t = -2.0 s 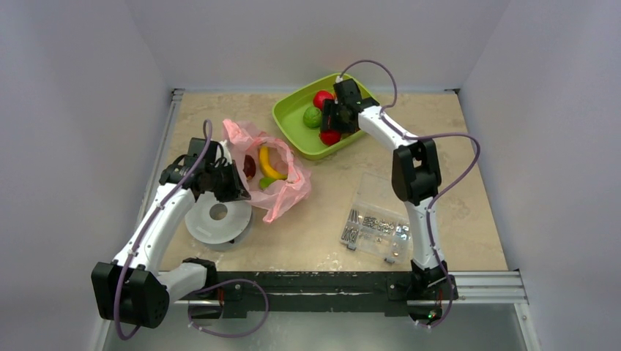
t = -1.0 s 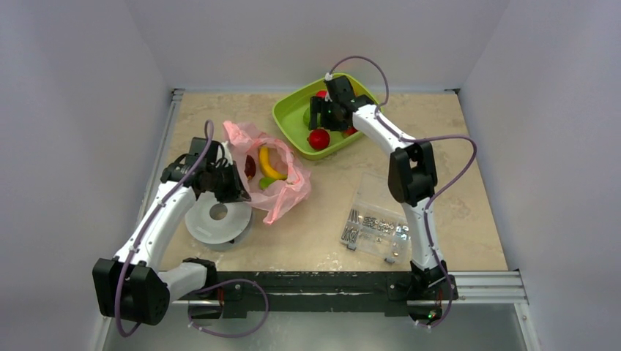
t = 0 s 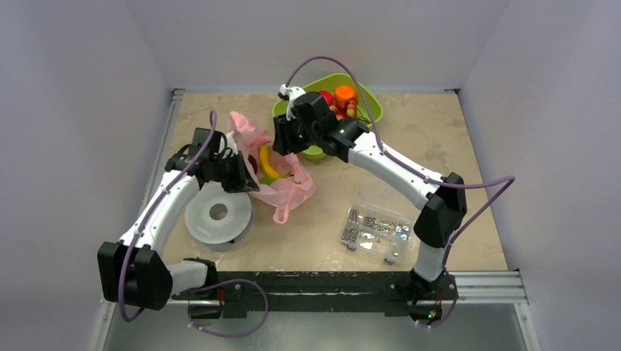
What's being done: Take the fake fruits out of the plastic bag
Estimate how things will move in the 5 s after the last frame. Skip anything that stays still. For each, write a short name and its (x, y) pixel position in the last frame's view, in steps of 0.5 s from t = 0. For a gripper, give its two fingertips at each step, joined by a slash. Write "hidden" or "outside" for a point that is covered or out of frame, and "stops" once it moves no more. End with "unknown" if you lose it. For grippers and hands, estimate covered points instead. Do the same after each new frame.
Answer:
pink plastic bag: (274, 169) (273, 169) (272, 169) (272, 166) (271, 169) (266, 169) stops
yellow banana: (269, 165) (268, 165) (268, 165) (268, 165) hidden hidden (252, 161) (259, 150) (295, 114) (305, 119) (305, 138)
robot's left gripper: (259, 189)/(259, 189) (261, 184)/(261, 184) (260, 187)/(260, 187) (260, 190)/(260, 190) (258, 195)/(258, 195) (251, 192)/(251, 192) (250, 192)/(250, 192) (248, 191)/(248, 191) (245, 191)/(245, 191) stops
robot's right gripper: (275, 146)/(283, 143) (274, 159)/(281, 156) (266, 173)/(271, 171) (260, 167)/(270, 162) (261, 167)/(266, 164) (254, 155)/(259, 152) (242, 173)/(245, 169) (260, 163)/(264, 158) (295, 130)/(301, 126) (294, 119)/(299, 117) (292, 126)/(307, 122)

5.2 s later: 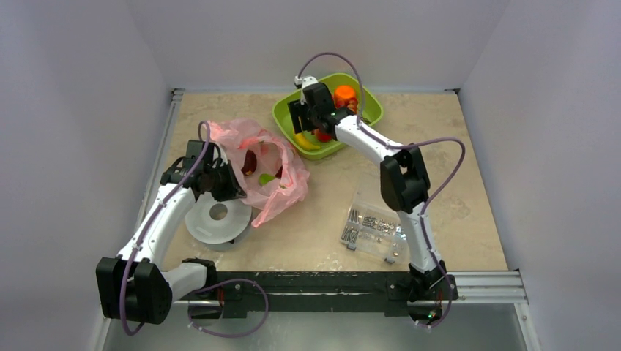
green starfruit: (267, 179) (266, 179) (265, 179) (264, 179) hidden hidden hidden hidden hidden hidden (259, 161)
robot's left gripper: (245, 195)/(245, 195) (246, 195)/(246, 195) (246, 196)/(246, 196) (246, 195)/(246, 195) (243, 194)/(243, 194) (241, 195)/(241, 195) (242, 200)/(242, 200) (244, 205)/(244, 205) stops
robot's right gripper: (294, 124)/(310, 119) (266, 152)/(274, 145) (257, 170)/(260, 167) (264, 177)/(269, 171) (264, 189)/(276, 174) (268, 193)/(278, 180) (263, 180)/(271, 170) (257, 161)/(267, 153) (253, 168)/(266, 159) (248, 164)/(267, 154) (248, 155)/(268, 146)

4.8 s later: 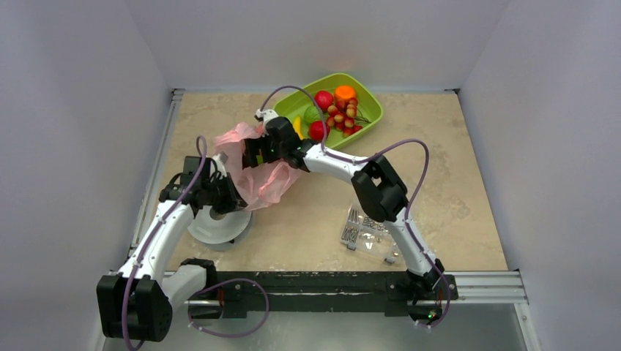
robot's right gripper: (246, 159)/(267, 150) (254, 156)/(270, 146) (254, 164)/(265, 157) (255, 149)/(256, 149) (252, 140)/(253, 139) (256, 160)/(268, 152) (249, 150)/(270, 140) (247, 151)/(266, 142) (256, 160)/(277, 150) (258, 157)/(266, 153) (249, 143)/(257, 139)

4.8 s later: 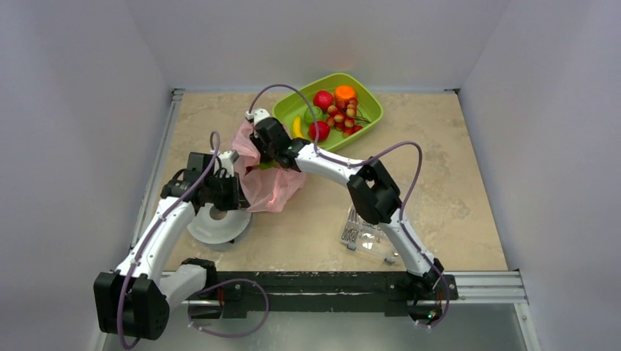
green starfruit: (267, 163) (262, 154) (263, 162) (262, 173) (271, 132) (298, 125) (308, 131) (309, 134) hidden (308, 134) (308, 134)
robot's left gripper: (248, 206)/(250, 206) (218, 180)/(239, 180) (218, 144)/(241, 147) (210, 136)/(238, 138) (216, 145)/(243, 149) (220, 147)/(246, 152) (224, 148)/(251, 154) (225, 148)/(251, 154) (220, 155)/(247, 158) (220, 190)/(240, 188) (218, 191)/(238, 184)
robot's right gripper: (254, 153)/(262, 148) (248, 140)/(256, 136) (247, 149)/(255, 145) (253, 174)/(257, 167) (257, 126)/(262, 121) (290, 92)/(299, 92) (299, 111)/(317, 109) (296, 120)/(315, 114) (263, 155)/(266, 153) (250, 161)/(257, 158) (250, 158)/(258, 154)

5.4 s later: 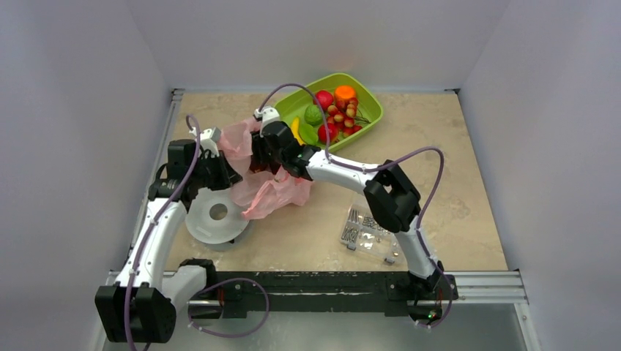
large dark red fruit: (258, 162) (259, 163) (258, 163) (260, 161) (262, 162) (263, 165) (296, 118) (313, 112) (317, 118) stops
robot's right gripper: (251, 151)/(263, 147) (247, 162)/(268, 151) (247, 163)/(264, 153) (250, 162)/(268, 152) (256, 166)/(271, 158) (260, 171)/(270, 162) (287, 113)/(301, 113) (308, 122)/(325, 121) (314, 116)/(339, 114) (303, 130)/(316, 126) (267, 173)/(270, 171)

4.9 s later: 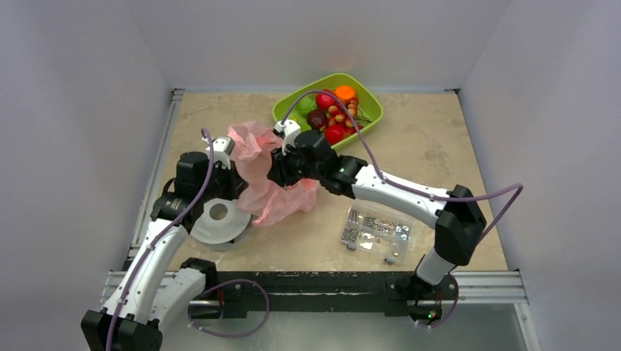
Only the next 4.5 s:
pink plastic bag: (273, 173) (278, 176) (284, 180) (289, 185) (290, 189) (289, 187) (287, 192) (284, 196) (283, 192) (289, 186)
robot's left gripper: (248, 184)/(248, 184) (249, 181)/(249, 181) (249, 184)/(249, 184) (260, 203)/(260, 203) (261, 203)/(261, 203) (253, 201)/(263, 204) (234, 183)/(256, 190) (248, 169)/(273, 181) (257, 179)/(257, 179) (264, 181)/(264, 181)
robot's right gripper: (268, 175)/(272, 172) (273, 171)/(278, 169) (283, 183)/(300, 170) (285, 196)/(304, 178) (269, 180)/(287, 163) (281, 189)/(298, 175) (282, 189)/(304, 172) (286, 204)/(300, 188) (290, 196)/(296, 191) (272, 180)/(287, 173)

